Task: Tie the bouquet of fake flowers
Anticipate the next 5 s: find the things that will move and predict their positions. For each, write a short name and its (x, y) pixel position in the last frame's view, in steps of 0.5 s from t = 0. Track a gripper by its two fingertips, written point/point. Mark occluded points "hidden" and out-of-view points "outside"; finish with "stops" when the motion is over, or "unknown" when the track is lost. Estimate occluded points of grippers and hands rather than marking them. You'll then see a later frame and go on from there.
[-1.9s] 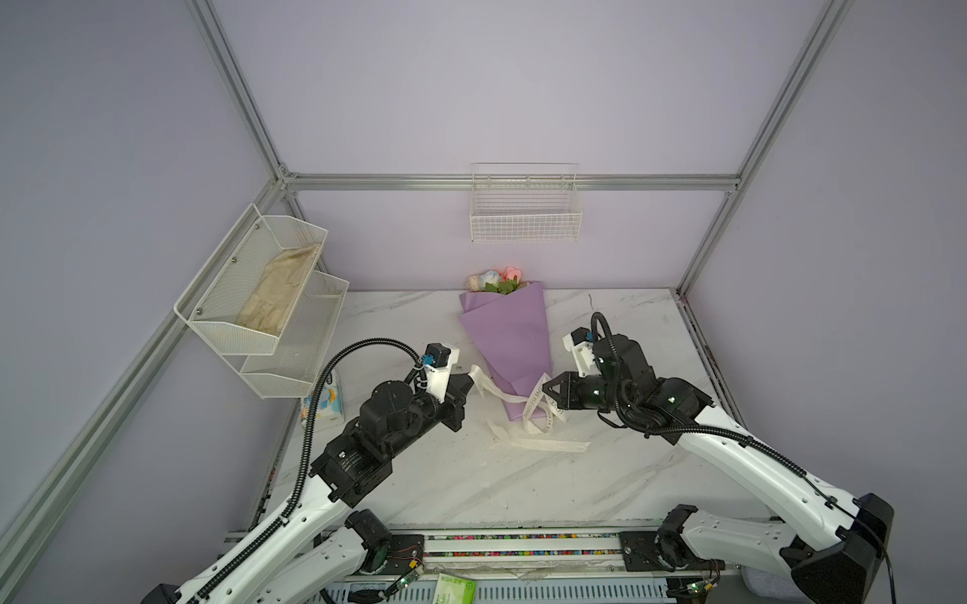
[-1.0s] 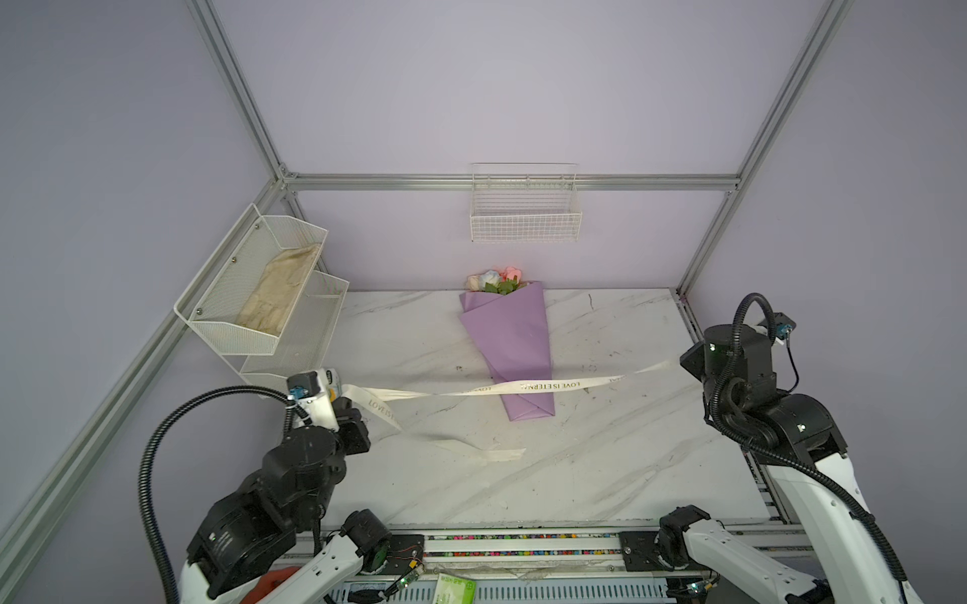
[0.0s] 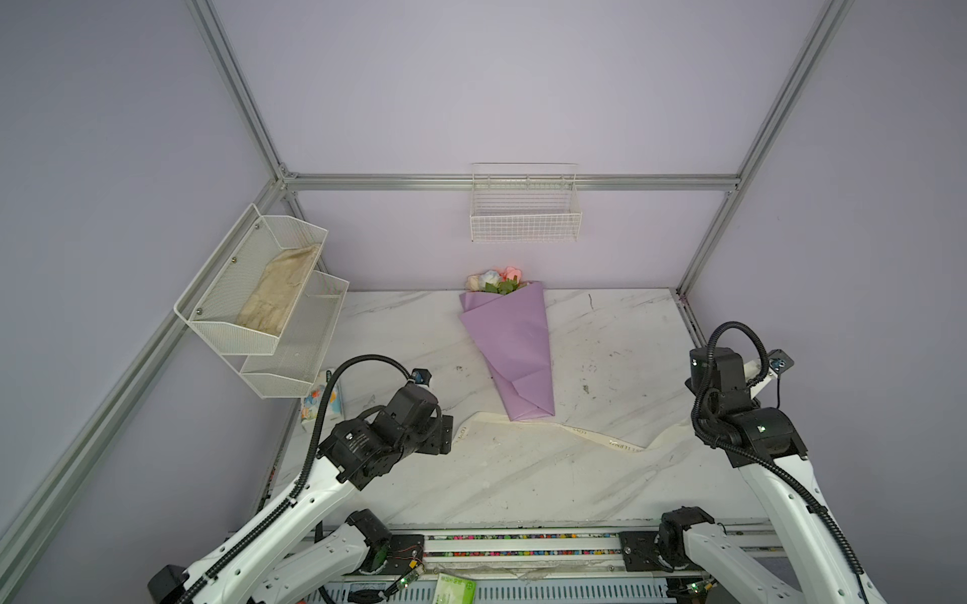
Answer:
robot's left gripper: (417, 423)/(452, 427) (374, 446)/(411, 422) (372, 457)/(399, 426) (371, 453)/(391, 429) (376, 442)/(379, 438) (378, 442)/(379, 442) (370, 439)/(377, 431) (361, 431)/(371, 421) (377, 423)/(395, 407) (445, 376)/(466, 360) (469, 345)/(484, 330)
robot's right gripper: (726, 379)/(727, 379) (730, 379)/(731, 379) (724, 386)/(725, 387) (758, 393)/(758, 393) (735, 372)/(754, 393) (577, 384)/(591, 390) (459, 451)/(464, 449) (444, 440)/(448, 438) (425, 430)/(436, 426) (552, 330)/(565, 336) (535, 325)/(548, 333)

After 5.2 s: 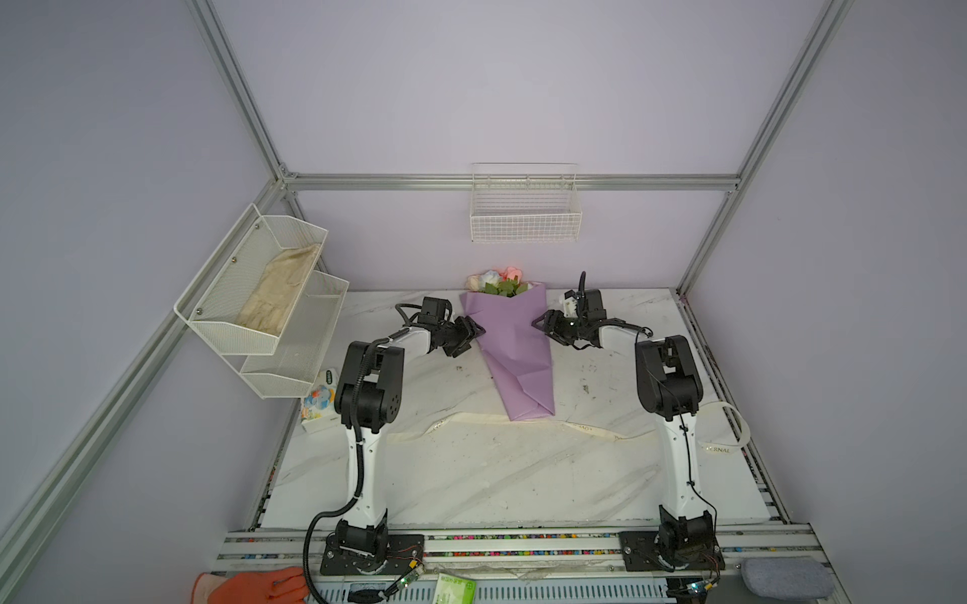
fake flower bouquet in purple paper: (512, 338) (512, 338) (512, 338) (512, 339) (512, 338) (515, 341) (518, 380) (526, 410) (534, 417) stops
robot's left gripper: (472, 344)/(485, 330) (477, 335)/(486, 326) (480, 330)/(485, 323) (486, 326)/(488, 323) (492, 318)/(492, 317) (492, 311)/(493, 311) (495, 347)/(496, 347) (503, 379)/(504, 378) (511, 384)/(511, 384) (509, 386)/(509, 385) (492, 395)/(505, 383)
robot's right gripper: (532, 323)/(544, 331) (535, 315)/(546, 324) (537, 305)/(548, 313) (520, 311)/(525, 317) (523, 313)/(524, 314) (530, 304)/(531, 305) (533, 339)/(534, 340) (542, 379)/(543, 380) (553, 381)/(555, 383) (553, 377)/(556, 379) (561, 369)/(575, 378)

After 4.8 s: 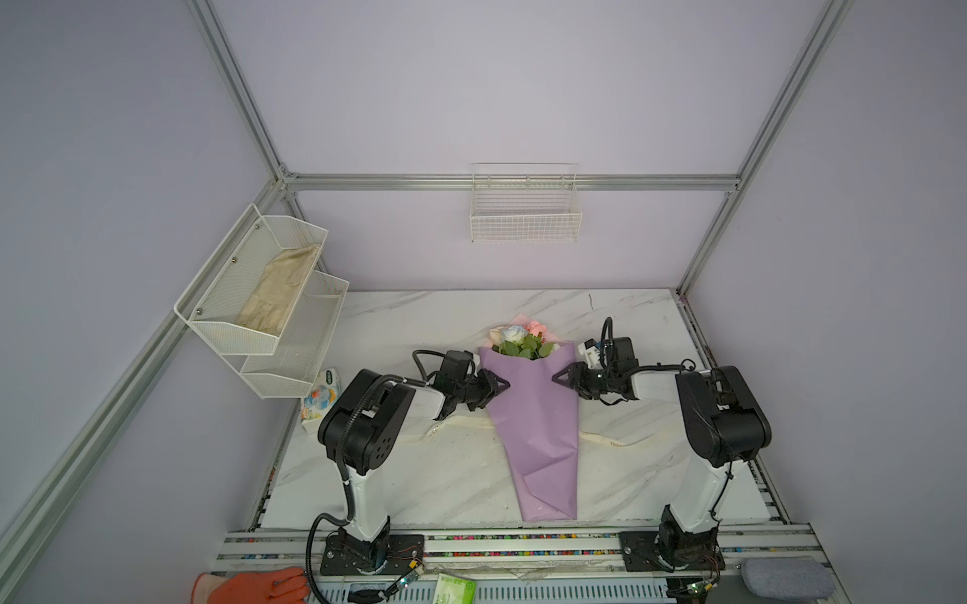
robot's left gripper: (502, 392)/(509, 385) (478, 392)/(498, 378) (391, 425)/(416, 401) (348, 469)/(376, 438) (352, 457)/(376, 431) (364, 443)/(368, 437) (364, 416)/(365, 415) (340, 396)/(340, 395) (340, 390)/(341, 389) (347, 387)/(347, 387) (349, 387)/(350, 387)
robot's right gripper: (553, 378)/(562, 385) (575, 359)/(592, 369) (541, 374)/(557, 375) (509, 374)/(527, 370) (505, 382)/(523, 377) (512, 373)/(532, 370) (660, 366)/(673, 377) (715, 405)/(732, 426) (731, 416)/(744, 440) (707, 400)/(718, 421) (705, 390)/(705, 391)

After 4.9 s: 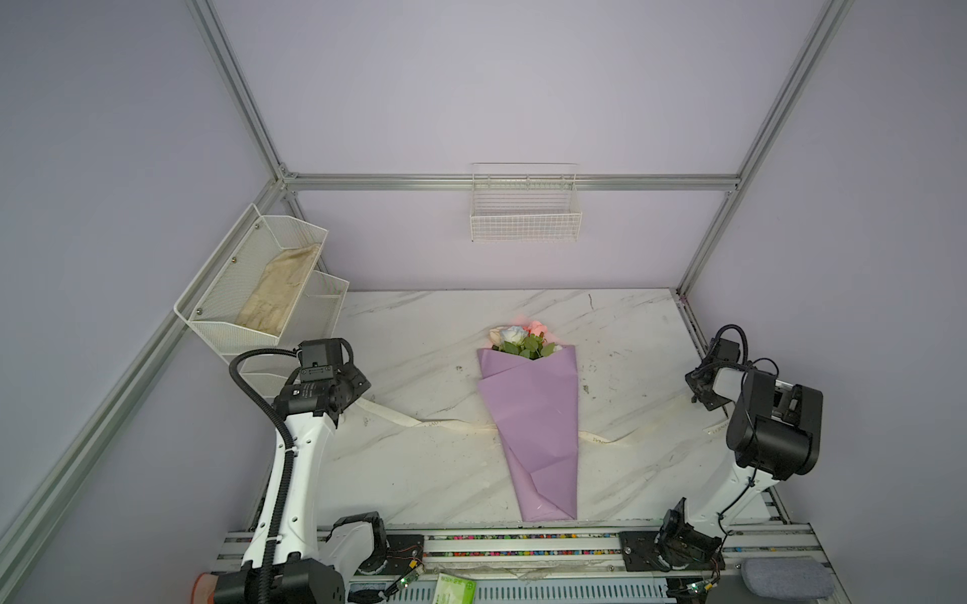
cream ribbon: (541, 427) (526, 423) (511, 418) (487, 422) (493, 424) (499, 422) (500, 421) (504, 421) (512, 421) stops
robot's left gripper: (349, 387)/(350, 387) (363, 381)/(363, 380) (376, 370)/(377, 370) (381, 362)/(382, 362) (403, 361)/(404, 361) (506, 360)/(507, 360) (521, 373)/(522, 373) (520, 373)/(520, 373) (517, 384)/(528, 395) (518, 404)/(528, 421) (511, 419)/(520, 437)
robot's right gripper: (704, 390)/(706, 392) (687, 333)/(687, 333) (610, 302)/(610, 302) (438, 382)/(438, 382) (443, 404)/(458, 393) (518, 376)/(530, 365) (511, 375)/(525, 357) (513, 370)/(513, 370) (540, 384)/(541, 384) (551, 385)/(551, 385) (549, 385)/(549, 385)

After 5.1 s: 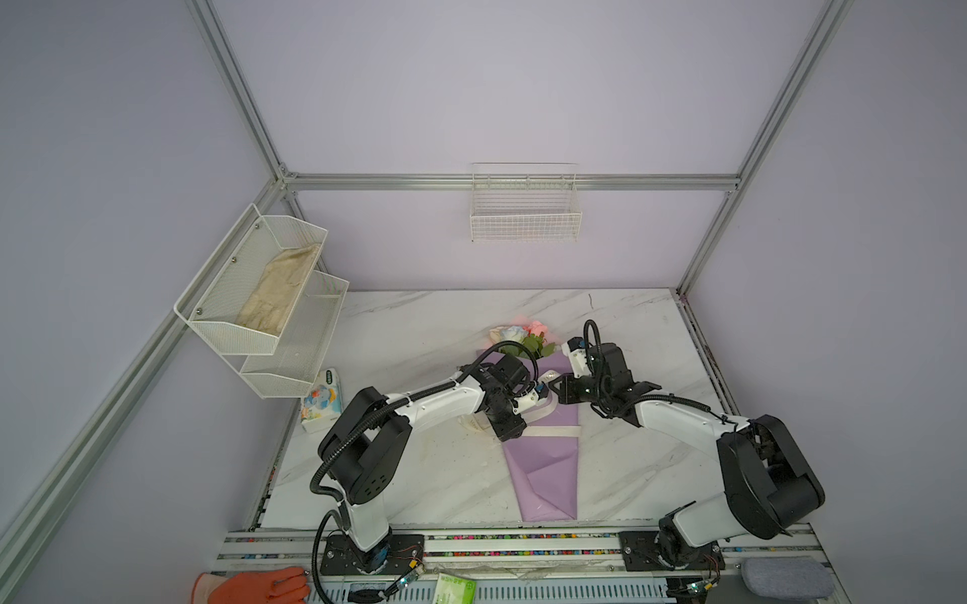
robot's left gripper: (511, 420)/(520, 437) (511, 425)/(516, 437) (513, 435)/(513, 436) (513, 428)/(513, 429) (514, 419)/(515, 420) (516, 413)/(516, 413) (515, 410)/(516, 411) (516, 408)/(517, 409) (516, 410)/(517, 411) (517, 410)/(517, 410) (489, 394)/(511, 410)
robot's right gripper: (549, 385)/(549, 385) (550, 387)/(550, 387) (550, 390)/(551, 390) (550, 393)/(550, 392) (536, 418)/(536, 418) (537, 413)/(544, 412) (552, 399)/(566, 400) (534, 429)/(546, 433) (534, 423)/(543, 429) (541, 422)/(542, 423) (550, 441)/(550, 441)

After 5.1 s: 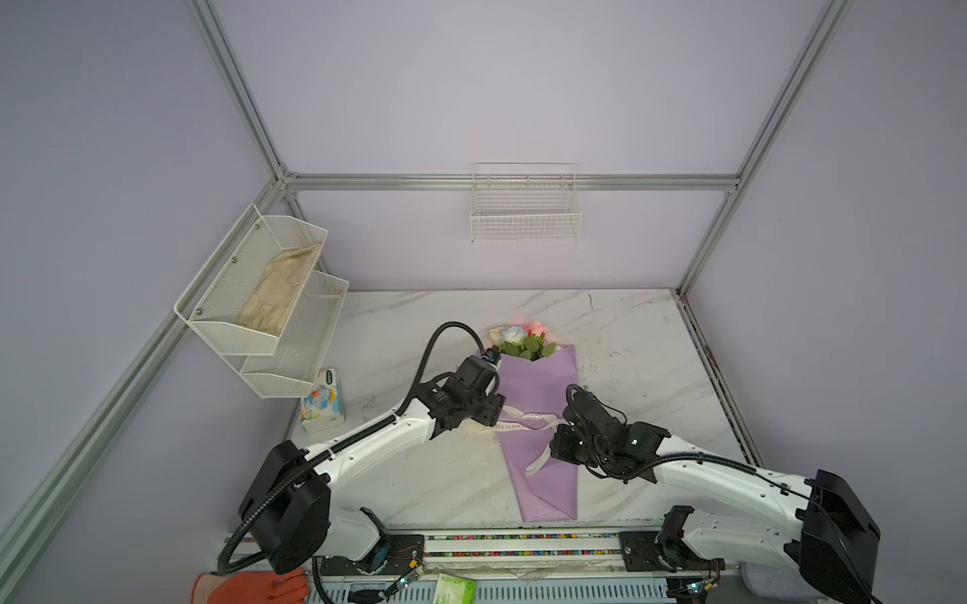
cream ribbon: (517, 426) (515, 424) (515, 424) (515, 424) (514, 421) (526, 418) (527, 413) (525, 415) (533, 414) stops
robot's left gripper: (476, 392)/(501, 404) (432, 412)/(458, 405) (434, 421)/(458, 408) (447, 407)/(453, 403) (432, 385)/(433, 385) (386, 397)/(387, 397) (366, 421)/(367, 420) (349, 430)/(350, 429) (344, 443)/(344, 442) (335, 437)/(347, 426) (443, 402)/(466, 389)
robot's right gripper: (551, 444)/(552, 444) (548, 444)/(548, 444) (547, 443)/(547, 443) (549, 445)/(550, 445) (596, 433)/(596, 433) (670, 398)/(670, 398) (714, 378)/(714, 379) (723, 394)/(723, 394) (740, 374)/(740, 375) (695, 343)/(695, 344) (663, 354)/(693, 377)

